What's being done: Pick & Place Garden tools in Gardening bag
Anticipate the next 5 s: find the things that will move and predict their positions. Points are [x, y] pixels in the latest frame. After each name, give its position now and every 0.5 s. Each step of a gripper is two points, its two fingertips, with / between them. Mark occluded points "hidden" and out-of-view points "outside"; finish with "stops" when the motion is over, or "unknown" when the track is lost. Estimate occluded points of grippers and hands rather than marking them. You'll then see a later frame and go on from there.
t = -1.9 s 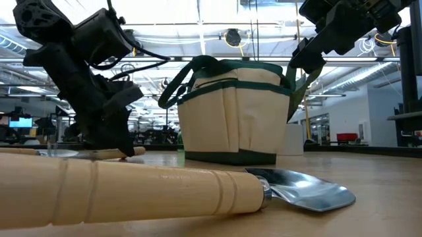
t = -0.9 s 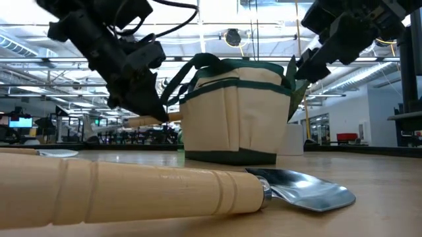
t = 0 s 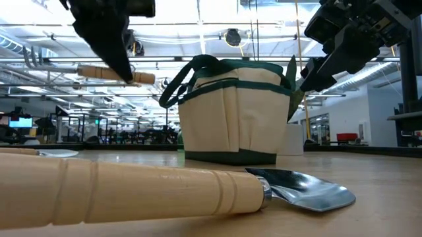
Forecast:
wooden-handled hand rake: [89, 69] [128, 47] [152, 51] [193, 35] [223, 46] [228, 71] hidden hidden hidden hidden hidden
beige and green gardening bag: [231, 111] [231, 111] [231, 111] [231, 111] [231, 111] [231, 111] [224, 112] [219, 113] stops
robot's left gripper: [133, 82]/[132, 80] [166, 49]/[162, 48] [188, 49]/[184, 50] [218, 27]/[215, 29] [246, 33]/[241, 36] [253, 56]/[249, 60] [232, 85]/[227, 87] [228, 91]/[224, 93] [231, 113]/[223, 116] [232, 108]/[223, 112] [234, 84]/[227, 86]
robot's right gripper: [317, 71]/[303, 85] [317, 71]/[303, 85] [317, 71]/[303, 85] [317, 71]/[303, 85] [315, 69]/[301, 83] [312, 64]/[297, 78] [312, 64]/[298, 79] [312, 64]/[298, 79] [312, 64]/[298, 79] [312, 64]/[298, 79] [317, 74]/[303, 88]

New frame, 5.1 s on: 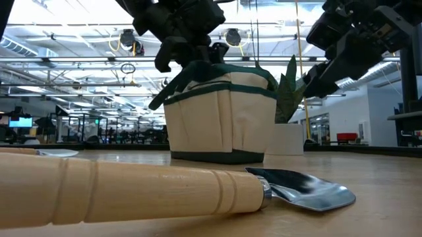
beige and green gardening bag: [218, 113] [218, 113] [218, 113] [218, 113] [218, 113] [218, 113] [216, 113] [209, 112] [194, 108] [178, 105] [173, 105]
robot's left gripper: [234, 83]/[227, 86] [235, 70]/[229, 73] [228, 47]/[223, 48] [219, 43]/[213, 44] [203, 58]/[196, 57] [200, 69]/[192, 67] [196, 83]/[193, 83] [178, 88]/[177, 88] [167, 68]/[166, 68] [142, 73]/[142, 73] [137, 72]/[136, 72]
robot's right gripper: [319, 78]/[305, 92] [323, 80]/[309, 95] [320, 85]/[308, 95] [308, 80]/[301, 87] [281, 94]/[278, 90] [264, 109]/[263, 101] [263, 114]/[262, 107] [242, 85]/[242, 80] [244, 96]/[242, 92] [243, 131]/[239, 124] [234, 136]/[229, 128]

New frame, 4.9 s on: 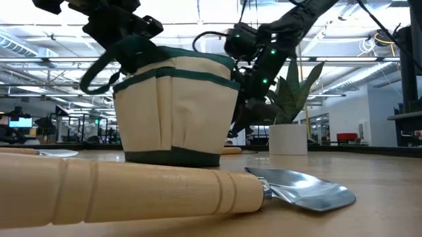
wooden-handled trowel: [228, 151] [228, 151] [228, 151] [228, 151] [229, 151] [232, 149] [230, 142] hidden hidden hidden [210, 45]
robot's left gripper: [137, 72]/[137, 72] [137, 73]/[136, 72] [137, 73]/[136, 72] [137, 73]/[136, 73] [137, 73]/[136, 73] [138, 73]/[135, 72] [146, 68]/[143, 67] [152, 63]/[150, 62] [158, 58]/[156, 57] [166, 56]/[161, 54] [174, 55]/[163, 52]
robot's right gripper: [234, 133]/[230, 125] [232, 145]/[227, 138] [235, 154]/[229, 146] [230, 151]/[222, 146] [234, 156]/[228, 151] [236, 157]/[234, 155] [225, 143]/[224, 141] [217, 125]/[216, 124] [211, 90]/[211, 90] [207, 62]/[207, 64] [199, 31]/[199, 34]

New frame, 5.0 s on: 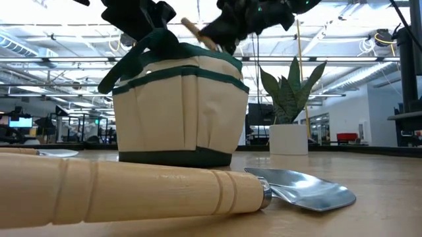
beige and green gardening bag: [178, 103] [178, 103] [178, 103] [180, 104] [189, 104] [203, 105] [208, 105] stops
wooden-handled trowel: [210, 45] [198, 21] [185, 21] hidden hidden hidden hidden hidden hidden hidden hidden
robot's left gripper: [174, 55]/[163, 52] [174, 50]/[164, 50] [160, 36]/[148, 35] [140, 35]/[127, 33] [142, 35]/[130, 34] [149, 42]/[139, 42] [151, 44]/[142, 44] [135, 54]/[127, 51] [106, 67]/[98, 69] [84, 70]/[77, 73] [44, 111]/[45, 116]
robot's right gripper: [199, 31]/[199, 34] [187, 6]/[186, 11] [173, 8]/[172, 14] [188, 56]/[188, 61] [199, 76]/[199, 80] [205, 84]/[204, 89] [204, 84]/[204, 94] [201, 75]/[200, 86] [202, 66]/[199, 78] [195, 52]/[192, 65] [195, 52]/[192, 65]

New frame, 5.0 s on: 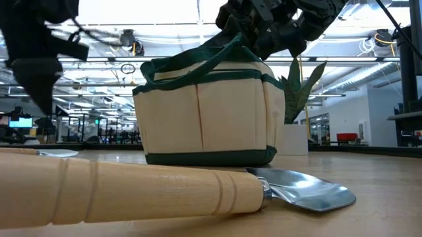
beige and green gardening bag: [208, 105] [208, 105] [208, 105] [208, 105] [208, 105] [208, 105] [208, 105] [208, 105] [208, 105] [205, 108] [198, 108]
wooden-handled trowel: [30, 153] [31, 153] [32, 153] [38, 153] [57, 122] [95, 74] [138, 28] [173, 13] [200, 17] hidden hidden
robot's left gripper: [44, 111]/[45, 116] [25, 138]/[28, 142] [11, 157]/[13, 161] [13, 158]/[14, 160] [60, 125]/[60, 126] [100, 77]/[99, 77] [148, 27]/[146, 25] [182, 16]/[180, 13] [210, 36]/[210, 36] [195, 87]/[194, 88] [182, 106]/[181, 106]
robot's right gripper: [195, 52]/[192, 65] [195, 52]/[192, 65] [195, 52]/[192, 65] [195, 49]/[192, 62] [211, 15]/[204, 32] [242, 19]/[231, 39] [247, 12]/[235, 35] outside/[252, 10] outside/[278, 14] outside/[281, 11] [292, 1]/[279, 21]

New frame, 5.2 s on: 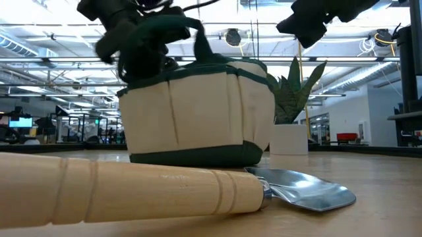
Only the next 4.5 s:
robot's left gripper: [178, 108]/[175, 107] [179, 108]/[172, 108] [182, 106]/[174, 108] [190, 95]/[185, 97] [201, 69]/[198, 72] [211, 25]/[209, 24] outside outside outside [208, 62]/outside
robot's right gripper: [292, 5]/[279, 24] outside/[275, 16] outside/[275, 16] outside/[276, 18] outside/[275, 18] [289, 8]/[276, 27] [294, 19]/[280, 37] [293, 17]/[276, 29] [292, 18]/[275, 23] [292, 18]/[275, 23]

